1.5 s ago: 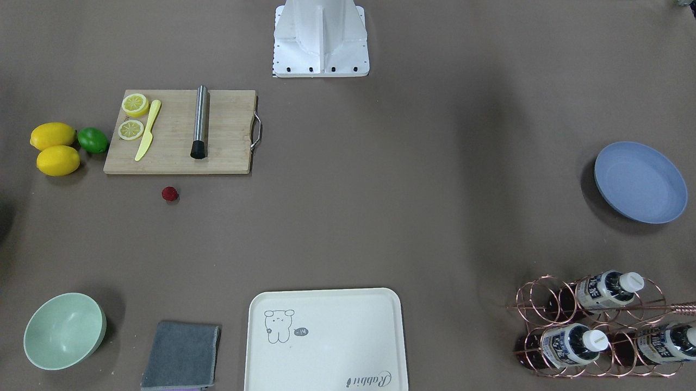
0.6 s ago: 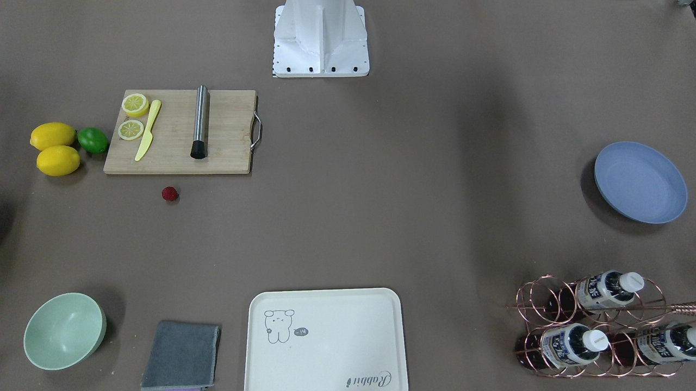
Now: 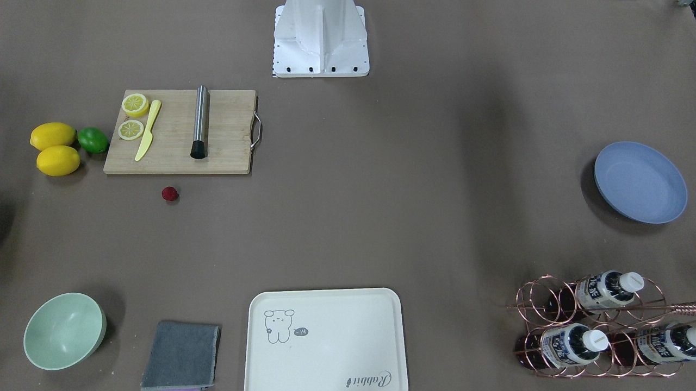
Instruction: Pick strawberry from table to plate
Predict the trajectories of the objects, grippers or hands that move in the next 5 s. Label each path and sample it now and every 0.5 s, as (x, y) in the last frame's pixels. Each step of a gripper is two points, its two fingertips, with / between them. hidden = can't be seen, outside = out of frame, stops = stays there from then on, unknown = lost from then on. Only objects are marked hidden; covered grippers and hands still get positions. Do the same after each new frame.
robot's left gripper: outside outside outside outside outside outside outside outside outside outside outside/(692, 165)
robot's right gripper: outside outside outside outside outside outside outside outside outside (12, 229)/outside (52, 227)/(5, 227)

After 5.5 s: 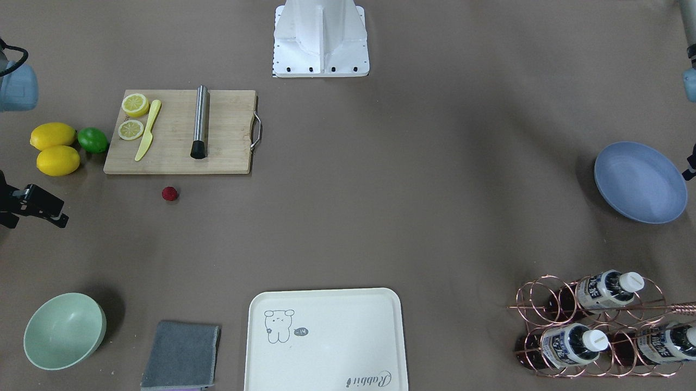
blue plate: (641, 182) (641, 182) (641, 182) (641, 182) (636, 179) (628, 174) (608, 183) (566, 189) (475, 186) (395, 181) (373, 178)
robot's left gripper: outside/(685, 176) outside/(679, 178) outside/(667, 176) (693, 178)/(664, 175) (683, 175)/(664, 173) (664, 176)/(662, 175) (651, 180)/(649, 180) (616, 183)/(615, 183) (519, 178)/(518, 178) (434, 170)/(433, 170) (403, 166)/(402, 166)
robot's right gripper: (63, 223)/(17, 223) (79, 218)/(33, 217) (83, 217)/(38, 216) (86, 216)/(41, 216) (90, 216)/(45, 215) (95, 215)/(50, 215) (104, 215)/(59, 216) (122, 213)/(77, 216) (145, 208)/(102, 213) (168, 202)/(126, 207) (183, 200)/(143, 204)

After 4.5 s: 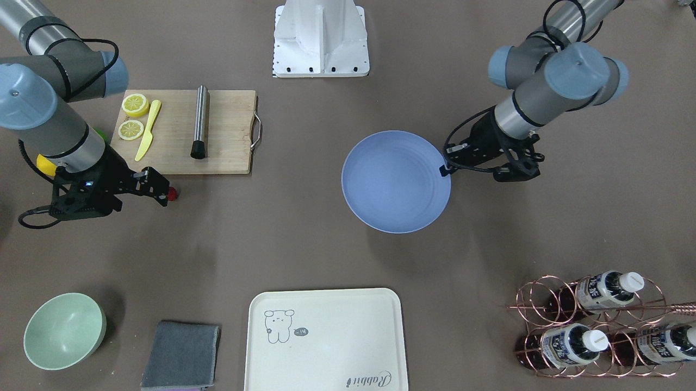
blue plate: (396, 181) (374, 178) (353, 174) (339, 171) (333, 167) stops
red strawberry: (170, 193) (170, 193) (170, 193) (170, 193) (170, 193) (170, 195) (170, 196) (185, 195) (233, 185) (278, 167) (307, 159)
robot's left gripper: (437, 170)/(435, 170) (404, 166)/(403, 166) (390, 162)/(389, 162) (385, 161)/(384, 161) (377, 156)/(376, 156) (382, 155)/(367, 154) (394, 152)/(363, 151) (441, 171)/(408, 168) (530, 206)/(491, 197) (604, 219)/(563, 207) (644, 221)/(603, 210)
robot's right gripper: (167, 203)/(125, 207) (182, 200)/(142, 204) (188, 197)/(149, 199) (190, 194)/(152, 196) (190, 194)/(151, 195) (185, 196)/(157, 197) (178, 199)/(164, 200) (190, 201)/(176, 203) (248, 189)/(233, 191) (294, 171)/(280, 172) (318, 163)/(305, 164)

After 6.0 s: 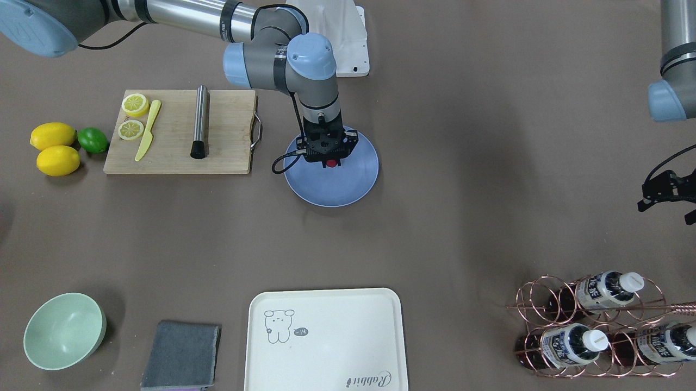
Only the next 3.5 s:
robot's left gripper: (684, 218)/(641, 206) (684, 217)/(641, 205) outside/(658, 204) outside outside outside outside outside
robot's right gripper: (338, 166)/(326, 167) (345, 162)/(311, 165) (294, 157)/(250, 156) (107, 183)/(52, 185) outside outside outside outside

